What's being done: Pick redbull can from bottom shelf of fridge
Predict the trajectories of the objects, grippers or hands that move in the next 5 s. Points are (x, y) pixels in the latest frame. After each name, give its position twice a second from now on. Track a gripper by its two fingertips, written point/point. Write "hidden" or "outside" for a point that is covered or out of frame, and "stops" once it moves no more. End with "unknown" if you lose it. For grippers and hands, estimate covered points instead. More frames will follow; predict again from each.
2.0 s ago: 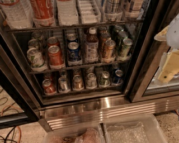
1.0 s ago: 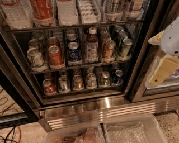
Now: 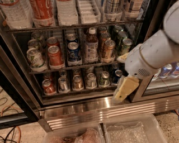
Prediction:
gripper with yellow fingers: (117, 59)/(114, 102) (105, 73)/(100, 111) (101, 77)/(95, 115) (94, 84)/(86, 120) (88, 93)/(75, 127) (81, 97)/(65, 131) (79, 95)/(62, 130) (77, 94)/(57, 127) (73, 94)/(53, 125) (71, 94)/(50, 124) (70, 94)/(50, 124)

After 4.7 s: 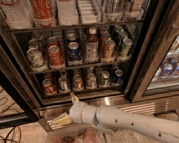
gripper with yellow fingers: (71, 94)/(50, 123) (70, 93)/(49, 123) (69, 92)/(46, 118) (70, 90)/(46, 114) (71, 90)/(46, 112) (71, 89)/(46, 111) (69, 89)/(44, 110) (69, 88)/(43, 108) (69, 87)/(44, 105) (68, 86)/(49, 98) (69, 85)/(51, 95)

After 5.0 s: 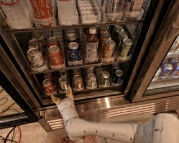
silver Red Bull can: (64, 84) (64, 84) (64, 84) (64, 84) (64, 84) (64, 84) (63, 84) (61, 83) (59, 82) (58, 83) (60, 89)
silver Red Bull can: (64, 76) (64, 76) (64, 76) (64, 76) (64, 76) (64, 76) (64, 76) (64, 76) (64, 76) (65, 77) (65, 81)
gripper with yellow fingers: (69, 85)/(51, 95) (70, 84)/(53, 93) (69, 84)/(55, 91) (69, 82)/(55, 89) (69, 81)/(55, 88) (68, 81)/(58, 86) (68, 82)/(58, 87) (66, 80)/(56, 86) (64, 78)/(54, 84) (63, 79)/(53, 86) (65, 85)/(55, 94)

